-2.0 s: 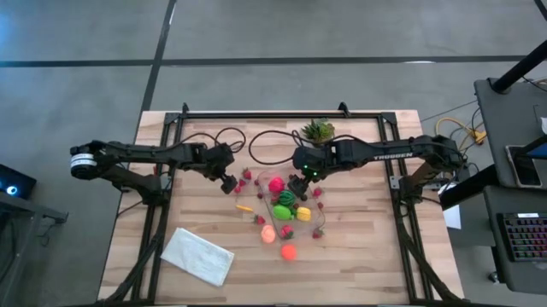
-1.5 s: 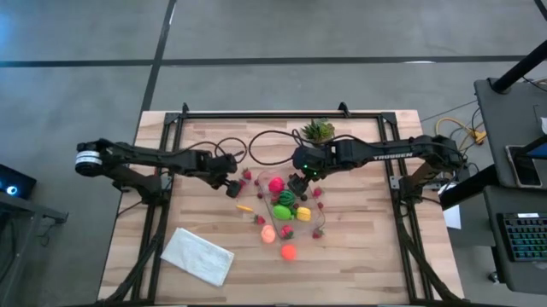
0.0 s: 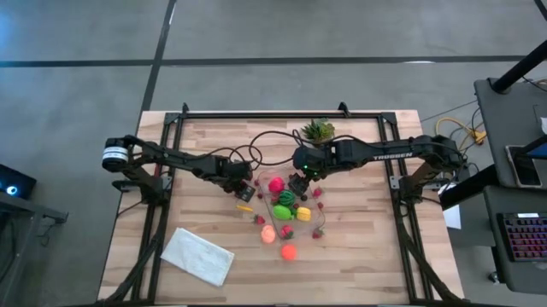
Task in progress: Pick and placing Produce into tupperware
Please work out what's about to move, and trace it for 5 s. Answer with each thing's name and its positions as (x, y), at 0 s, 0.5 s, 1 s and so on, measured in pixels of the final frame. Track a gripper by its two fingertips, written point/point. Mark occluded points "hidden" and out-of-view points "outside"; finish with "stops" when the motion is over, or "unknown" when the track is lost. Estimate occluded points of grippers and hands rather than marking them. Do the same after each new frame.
robot's left gripper: (238, 190)/(244, 193) (239, 193)/(242, 195) (246, 182)/(250, 185) (269, 175)/(270, 178) (281, 187)/(284, 191) (280, 186)/(284, 192) (259, 183)/(262, 190) (245, 184)/(246, 192) (256, 170)/(260, 174) (274, 171)/(277, 173) (275, 177)/(275, 179)
robot's right gripper: (294, 182)/(303, 172) (294, 181)/(303, 171) (294, 182)/(303, 172) (304, 162)/(316, 154) (325, 145)/(338, 137) (327, 181)/(338, 171) (315, 194)/(323, 184) (305, 191)/(313, 182) (309, 188)/(316, 177) (317, 191)/(321, 177) (320, 190)/(325, 177)

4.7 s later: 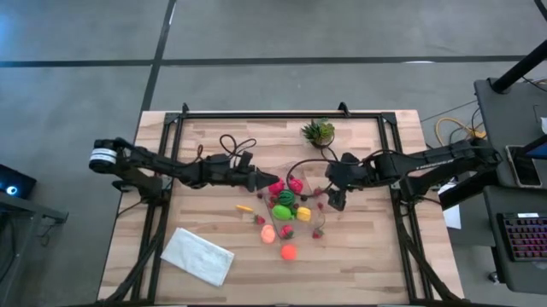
robot's left gripper: (278, 178)/(279, 180) (273, 174)/(272, 178) stops
robot's right gripper: (324, 191)/(329, 177) (317, 190)/(322, 177) (305, 187)/(310, 174) (310, 182)/(316, 171) (329, 176)/(339, 168) (325, 191)/(336, 185) (318, 187)/(329, 181) (320, 191)/(324, 180) (319, 193)/(319, 181) stops

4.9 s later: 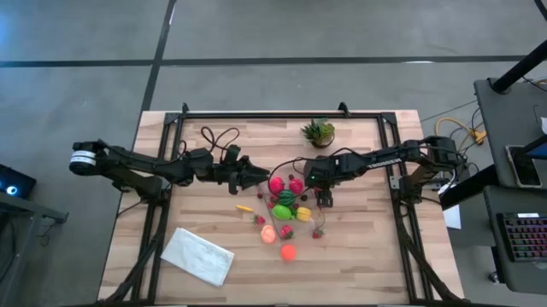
red toy strawberry: (316, 190) (316, 190) hidden hidden hidden hidden (297, 200) (295, 204) stops
robot's left gripper: (269, 172)/(268, 177) (269, 172)/(268, 177) (269, 172)/(268, 177) (269, 172)/(268, 177) (269, 173)/(268, 178) (269, 172)/(268, 176) (269, 177)/(268, 181) (269, 177)/(268, 181) (269, 177)/(268, 182) (268, 179)/(268, 185) (250, 171)/(254, 178)
robot's right gripper: (316, 193)/(316, 181) (317, 195)/(318, 183) (316, 192)/(317, 183) (315, 189)/(317, 182) (309, 187)/(311, 180) (300, 206)/(301, 199) (296, 203)/(298, 195) (305, 202)/(308, 189) (328, 194)/(334, 183) (329, 205)/(336, 197) (322, 195)/(330, 188)

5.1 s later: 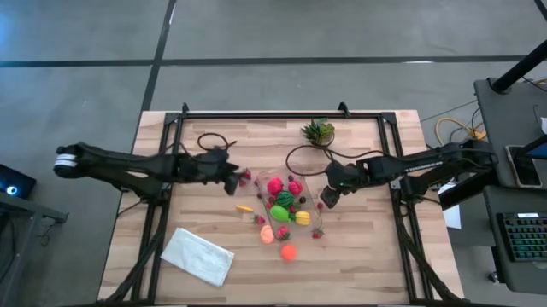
robot's left gripper: (239, 168)/(244, 174) (234, 179)/(241, 184) (239, 182)/(245, 188) (241, 179)/(247, 185) (241, 185)/(248, 191) (232, 182)/(239, 188) (236, 175)/(243, 180) (240, 182)/(247, 188) (241, 180)/(248, 186) (240, 176)/(247, 182) (244, 175)/(251, 181)
robot's right gripper: (322, 194)/(330, 186) (322, 191)/(330, 183) (322, 191)/(330, 183) (324, 186)/(332, 178) (326, 173)/(335, 164) (325, 170)/(333, 160) (328, 159)/(337, 151) stops

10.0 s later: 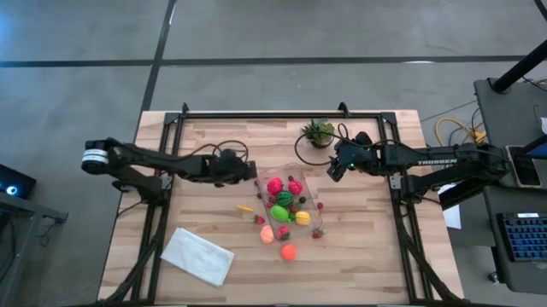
red toy strawberry: hidden (266, 164) (277, 176) (286, 183) stops
robot's left gripper: (248, 174)/(253, 173) (262, 162)/(266, 161) (277, 177)/(284, 177) (263, 173)/(274, 173) (256, 174)/(267, 173) (243, 183)/(255, 184) (228, 179)/(240, 184) (226, 181)/(237, 186) (226, 176)/(235, 184) stops
robot's right gripper: (330, 157)/(338, 147) (331, 154)/(340, 145) (331, 154)/(340, 145) (332, 155)/(341, 146) (333, 164)/(341, 154) (336, 181)/(344, 175) (332, 201)/(342, 199) (324, 203)/(335, 203) (314, 207)/(324, 206) stops

